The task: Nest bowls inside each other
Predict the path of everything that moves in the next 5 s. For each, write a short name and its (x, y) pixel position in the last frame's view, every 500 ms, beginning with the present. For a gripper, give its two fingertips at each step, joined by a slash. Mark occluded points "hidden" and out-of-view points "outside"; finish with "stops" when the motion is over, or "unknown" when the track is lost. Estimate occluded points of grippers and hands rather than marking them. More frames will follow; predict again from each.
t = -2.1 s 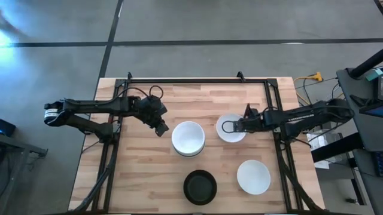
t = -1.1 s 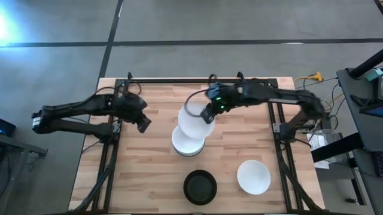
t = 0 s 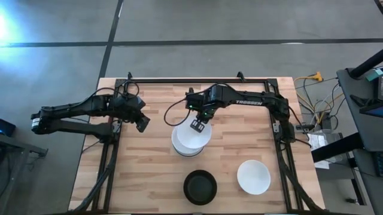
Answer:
white bowl: (194, 131) (188, 136) stops
robot's right gripper: (202, 120)/(202, 120) (192, 123)/(192, 123) (193, 125)/(193, 124) (189, 124)/(192, 118) (189, 120)/(190, 118) (191, 119)/(191, 119) (204, 120)/(204, 120) (212, 142)/(212, 141) (213, 168)/(216, 164) (210, 175)/(214, 170) (206, 183)/(209, 178)

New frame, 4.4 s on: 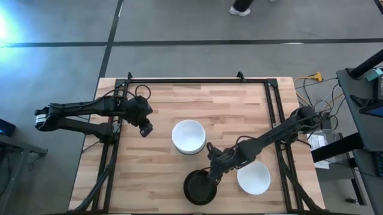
black bowl: (200, 188) (202, 192) (205, 196) (203, 185) (196, 149) (191, 124) (190, 127) (189, 136) stops
robot's left gripper: (153, 126)/(153, 126) (152, 126)/(152, 126) (152, 127)/(152, 127) (152, 127)/(152, 127) (151, 128)/(151, 128) (151, 128)/(151, 128) (151, 128)/(151, 128) (151, 128)/(151, 128) (151, 128)/(151, 128) (150, 128)/(150, 128) (137, 108)/(137, 108)
robot's right gripper: (210, 175)/(213, 169) (206, 182)/(209, 176) (209, 182)/(209, 182) (210, 176)/(210, 176) (205, 139)/(205, 139) (205, 105)/(205, 105) (199, 116)/(199, 116) (196, 124)/(196, 124) (193, 123)/(194, 121) (182, 133)/(182, 132) (181, 140)/(181, 140)

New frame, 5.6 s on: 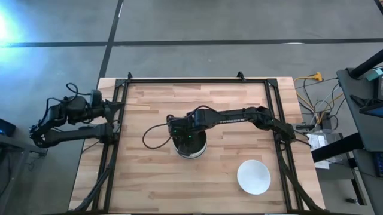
white bowl: (254, 177) (254, 177) (254, 177) (254, 177) (254, 177) (254, 177) (253, 177) (242, 183) (232, 170) (208, 133) (199, 132)
robot's left gripper: (127, 104)/(127, 104) (132, 106)/(132, 106) (133, 106)/(133, 106) (134, 106)/(134, 106) (138, 108)/(138, 108) (140, 110)/(140, 110) (141, 109)/(141, 109) (141, 110)/(141, 110) (145, 110)/(145, 110) (153, 108)/(153, 108) (157, 109)/(157, 109)
robot's right gripper: (182, 142)/(182, 142) (179, 138)/(179, 138) (205, 128)/(205, 128) (242, 146)/(242, 145) (259, 153)/(265, 149) (258, 160)/(265, 156) (254, 169)/(260, 164) (247, 174)/(248, 173) (238, 160)/(238, 160) (215, 121)/(215, 121) (204, 126)/(204, 126)

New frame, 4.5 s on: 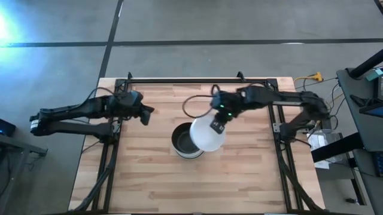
white bowl: (208, 133) (199, 132) (192, 132) (189, 136) stops
robot's left gripper: (153, 108)/(153, 108) (157, 109)/(157, 109) (145, 98)/(145, 98) (141, 96)/(141, 96) (139, 96)/(139, 96) (141, 98)/(141, 98) (141, 98)/(141, 98) (141, 99)/(141, 99) (141, 100)/(141, 100) (136, 98)/(136, 98) (135, 96)/(135, 96)
robot's right gripper: (215, 121)/(215, 121) (204, 126)/(204, 126) (197, 118)/(197, 118) (194, 121)/(194, 121) (191, 123)/(193, 119) (188, 126)/(189, 124) (190, 126)/(190, 126) (189, 127)/(189, 127) (183, 138)/(183, 138) (183, 139)/(183, 139) (192, 112)/(192, 112)

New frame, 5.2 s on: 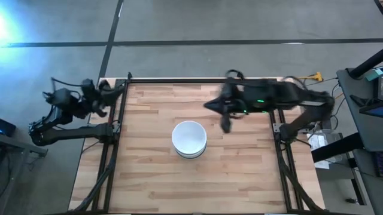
robot's left gripper: (131, 91)/(131, 91) (117, 86)/(117, 86) (107, 85)/(107, 85) (91, 82)/(91, 82) (116, 88)/(116, 88) (133, 101)/(133, 101) (152, 123)/(152, 123) (156, 129)/(156, 129) stops
robot's right gripper: (202, 105)/(202, 105) (234, 96)/(234, 96) (270, 88)/(270, 88) (304, 77)/(304, 77) (285, 90)/(285, 90) (273, 96)/(273, 96) (244, 120)/(244, 120) stops

